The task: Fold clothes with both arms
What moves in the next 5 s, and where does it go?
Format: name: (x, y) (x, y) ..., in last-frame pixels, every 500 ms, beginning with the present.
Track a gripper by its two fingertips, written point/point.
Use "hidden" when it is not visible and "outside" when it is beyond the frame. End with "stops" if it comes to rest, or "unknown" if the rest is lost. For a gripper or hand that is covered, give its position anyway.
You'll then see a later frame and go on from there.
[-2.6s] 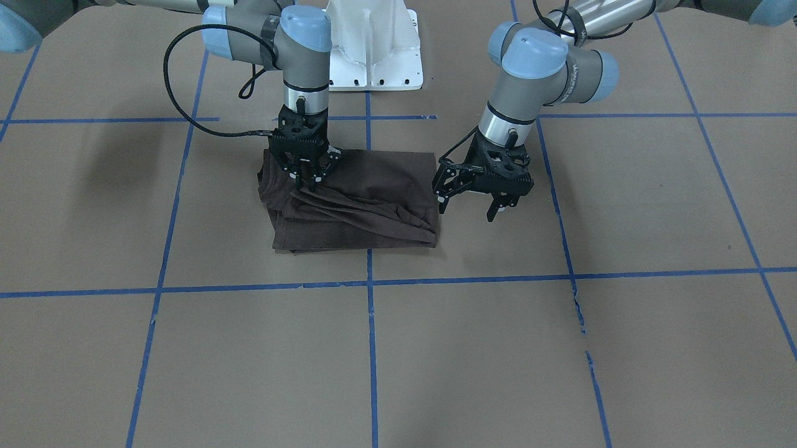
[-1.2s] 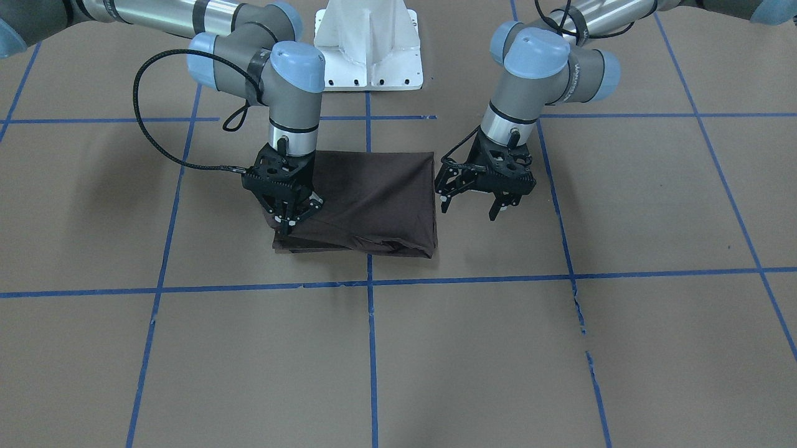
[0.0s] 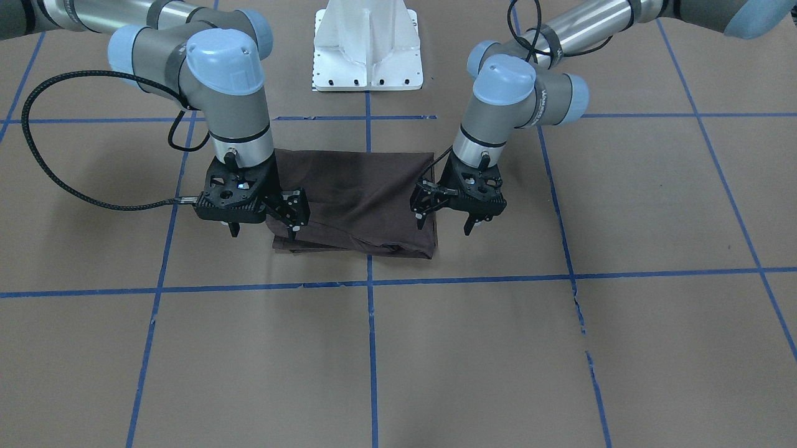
robot's left gripper: (463, 235)/(420, 229) (441, 254)/(408, 250) (431, 256)/(413, 254) (432, 260)/(431, 260) (451, 260)/(450, 260) (472, 262)/(451, 259) (515, 263)/(473, 251) (519, 263)/(476, 251) (522, 261)/(479, 249) stops
robot's right gripper: (291, 237)/(239, 234) (287, 238)/(235, 234) (287, 238)/(235, 234) (286, 239)/(234, 234) (283, 239)/(232, 235) (287, 232)/(236, 228) (323, 203)/(275, 201) (330, 202)/(285, 200) (323, 222)/(279, 218) (304, 246)/(259, 240) (292, 270)/(244, 264)

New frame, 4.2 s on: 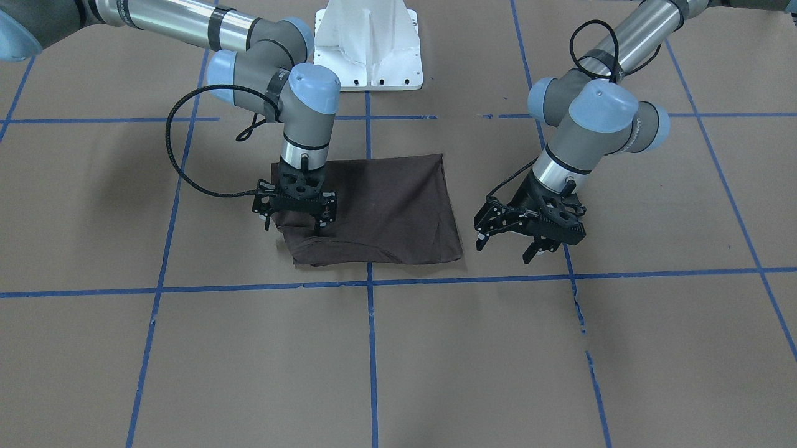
robot's left gripper: (522, 260)/(479, 248) (522, 258)/(479, 246) (525, 256)/(483, 244) (546, 237)/(504, 224) (643, 222)/(595, 207) (789, 202)/(732, 189) outside/(787, 169) outside outside outside outside
robot's right gripper: (315, 231)/(271, 226) (296, 259)/(250, 253) (290, 273)/(240, 267) (213, 268)/(156, 271) (16, 253)/outside outside outside outside outside stops

